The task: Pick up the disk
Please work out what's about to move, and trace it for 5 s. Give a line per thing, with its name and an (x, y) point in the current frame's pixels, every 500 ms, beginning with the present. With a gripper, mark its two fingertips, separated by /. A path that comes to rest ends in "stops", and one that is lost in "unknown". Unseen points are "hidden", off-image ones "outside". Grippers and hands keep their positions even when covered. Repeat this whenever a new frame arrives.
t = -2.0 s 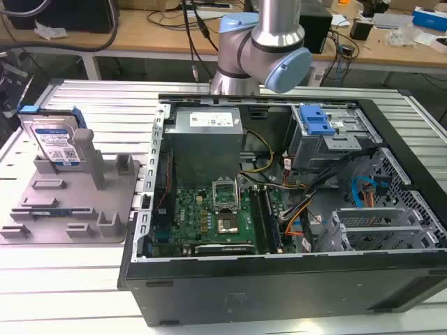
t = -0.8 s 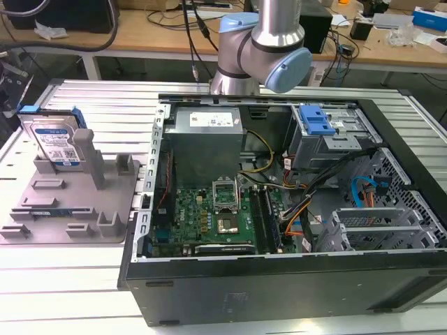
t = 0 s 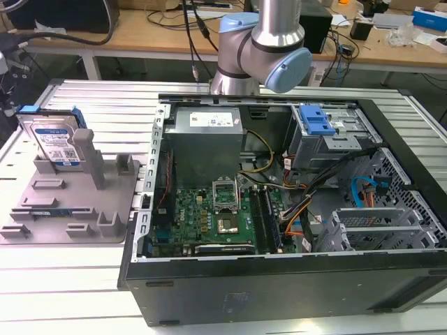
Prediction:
robot gripper: (18, 128)/(0, 135) (19, 128)/(0, 136) (20, 127)/(0, 138) (21, 127)/(0, 139) (22, 127)/(0, 141) (24, 127)/(0, 142) (24, 127)/(0, 144) (24, 127)/(1, 145) (23, 128)/(3, 146) stops

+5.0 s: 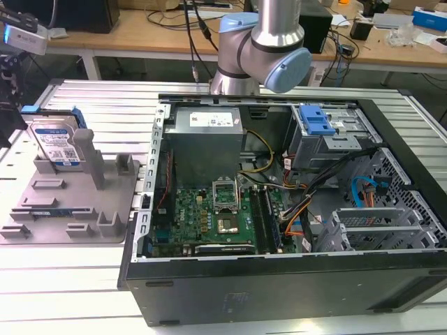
robot gripper: (22, 128)/(5, 147) (22, 128)/(5, 147) (23, 125)/(6, 143) (25, 117)/(9, 133) (27, 108)/(12, 124) (29, 100)/(16, 115) (32, 96)/(20, 111) (33, 97)/(20, 112) (34, 99)/(22, 114) (35, 101)/(23, 116) (36, 103)/(25, 118)

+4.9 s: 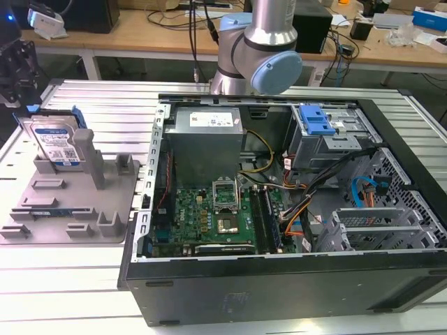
robot gripper: (36, 103)/(24, 117) (37, 104)/(25, 119) (37, 106)/(26, 121) (38, 107)/(27, 122) (39, 109)/(28, 124) (40, 110)/(28, 126) (40, 112)/(29, 127) (41, 113)/(30, 129) (42, 115)/(31, 130) stops

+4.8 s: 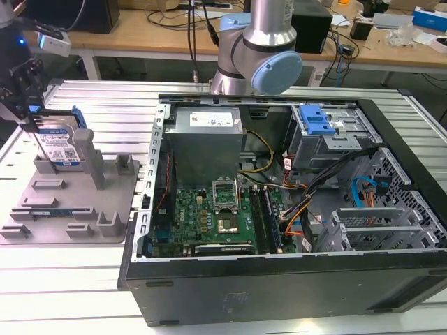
hard disk in blue caddy: (56, 139) (56, 139) (56, 139) (56, 139) (56, 139) (56, 139) (56, 139) (56, 138) (55, 135) (54, 133) (53, 130)

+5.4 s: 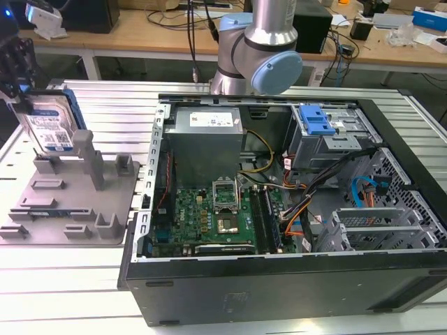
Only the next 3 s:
hard disk in blue caddy: (50, 122) (44, 109) (40, 98) (35, 86) (31, 75) (27, 63) (23, 51)
robot gripper: (30, 106)/(25, 114) (23, 92)/(18, 99) (17, 78)/(12, 86) outside outside outside outside

